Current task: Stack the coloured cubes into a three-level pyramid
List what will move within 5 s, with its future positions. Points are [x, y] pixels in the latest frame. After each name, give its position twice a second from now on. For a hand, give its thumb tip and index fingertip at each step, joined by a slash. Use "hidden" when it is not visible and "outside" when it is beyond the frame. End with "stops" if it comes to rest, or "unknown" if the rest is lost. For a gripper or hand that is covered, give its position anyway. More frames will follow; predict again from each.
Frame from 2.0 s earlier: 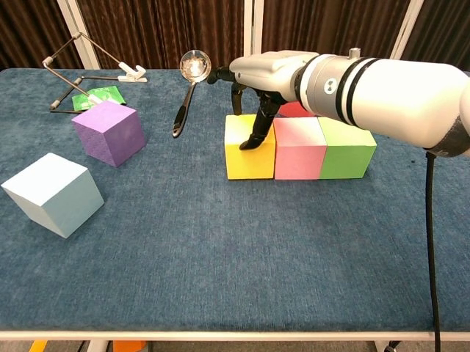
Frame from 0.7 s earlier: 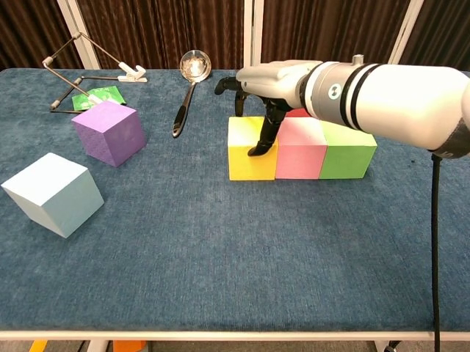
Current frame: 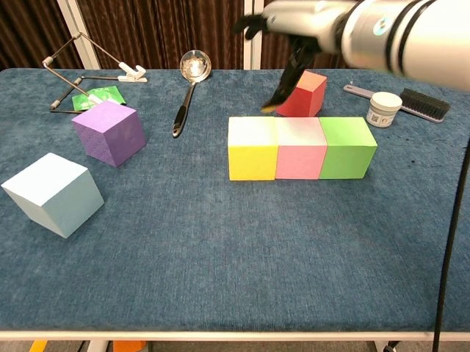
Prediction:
purple cube: [109, 133] [109, 133] [109, 133] [109, 133] [113, 134] [130, 113] [181, 74] [245, 85] [274, 97] [275, 104] [278, 107]
left robot hand: outside [21, 120]/[12, 44] [110, 126]/[92, 83] [115, 140]/[100, 104] [123, 140]/[102, 108] [138, 117]/[118, 84] [179, 81]/[166, 37] [246, 93]/[238, 48] [275, 106]/[272, 61] [275, 115]/[275, 69] [269, 115]/[279, 70]
right robot hand: [262, 109]/[248, 38] [342, 43]/[334, 0] [366, 46]/[359, 0] [375, 49]/[366, 0] [374, 54]/[365, 0] [381, 50]/[372, 0] [403, 25]/[397, 0] [431, 30]/[424, 0] [453, 32]/[447, 0] [451, 37]/[446, 0] [448, 38]/[443, 0]

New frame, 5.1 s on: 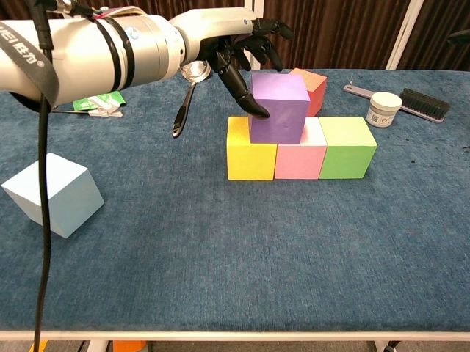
red cube: [301, 93] [301, 93] [301, 93] [301, 93] [301, 85] [312, 47] [381, 10] [397, 38] [397, 85] [393, 86] [373, 95]
left robot hand: [268, 115]/[281, 70] [166, 80]/[152, 33] [18, 87]/[16, 29] outside outside outside outside outside [8, 94]/[0, 40] stops
right robot hand: [447, 38]/[442, 0] [438, 43]/[430, 0] [372, 76]/[349, 24] [325, 99]/[300, 61] [309, 94]/[289, 63] [323, 53]/[305, 23] [395, 7]/[377, 0] [416, 28]/[406, 13] [420, 87]/[417, 64] [416, 90]/[416, 69] [392, 97]/[396, 76]

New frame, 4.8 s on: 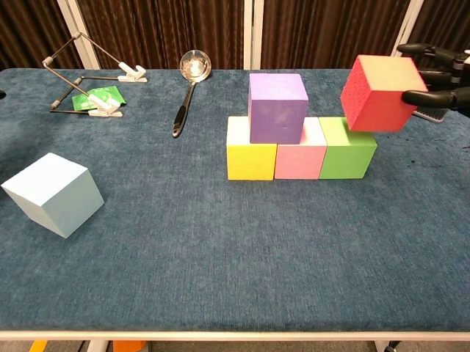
red cube: [382, 93] [360, 98] [350, 102] [344, 104] [339, 106] [335, 108] [333, 109] stops
right robot hand: [402, 97]/[405, 76] [377, 98]/[381, 78] [365, 102]/[370, 82] [357, 104]/[364, 85] [351, 106]/[359, 86] [347, 109]/[355, 88] [344, 110]/[352, 89] [348, 108]/[349, 83] [380, 77]/[360, 42] [355, 77]/[329, 40] [338, 101]/[310, 63]

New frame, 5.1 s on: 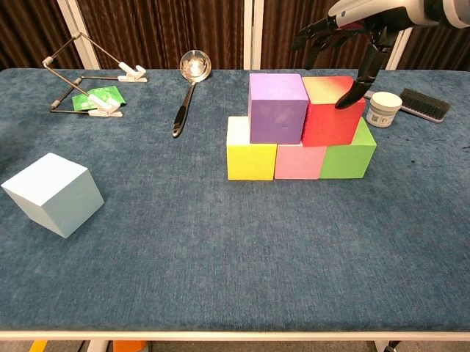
right robot hand: [336, 106]/[308, 68] [331, 114]/[312, 78] [329, 107]/[316, 70] [327, 109]/[318, 74] [327, 109]/[318, 75] [328, 106]/[314, 75] [337, 108]/[322, 75] [328, 106]/[320, 74] [330, 109]/[322, 76] [329, 110]/[308, 74] [336, 88]/[312, 44]

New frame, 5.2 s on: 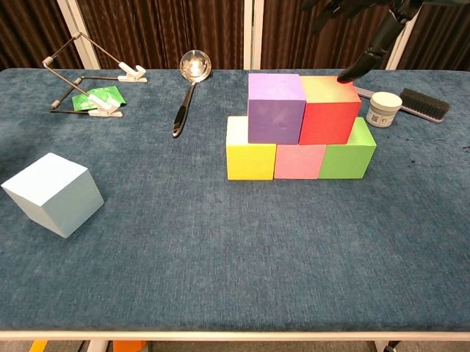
left robot hand: outside [7, 127]/[13, 70] [3, 128]/[9, 72] [4, 129]/[10, 74] [6, 131]/[12, 76] [5, 131]/[10, 77] [2, 125]/[7, 71] [4, 141]/[15, 85] [8, 172]/[30, 111] [39, 192]/[87, 117] [8, 210]/[76, 139]
right robot hand: [339, 79]/[314, 32] [297, 92]/[273, 45] [289, 104]/[275, 67] [289, 106]/[280, 74] [292, 106]/[283, 75] [292, 107]/[283, 75] [292, 103]/[266, 54] [306, 61]/[283, 18] [331, 28]/[312, 0] [366, 24]/[352, 0] [368, 34]/[356, 0]

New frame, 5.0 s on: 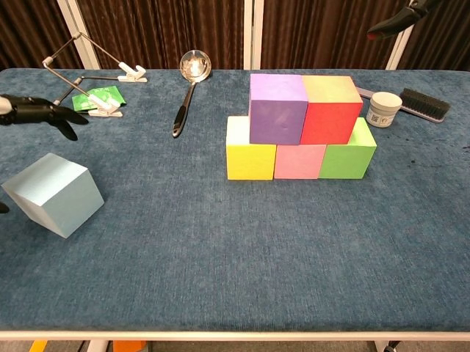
light blue cube: [54, 194] [47, 197] [26, 83] [94, 0] [228, 5] [291, 18] [305, 34] [317, 44] [325, 51] [325, 55] [319, 59]
left robot hand: [8, 210]/[76, 139] [29, 219]/[68, 166] [13, 103]/[18, 40] outside outside [289, 8]/[271, 2] [305, 26]/[285, 15] [317, 39]/[296, 29] [325, 48]/[303, 36] [325, 54]/[303, 39] [321, 62]/[295, 40]
right robot hand: [368, 34]/[356, 0] [368, 44]/[356, 0] [408, 12]/[397, 0] outside outside outside outside outside outside outside outside

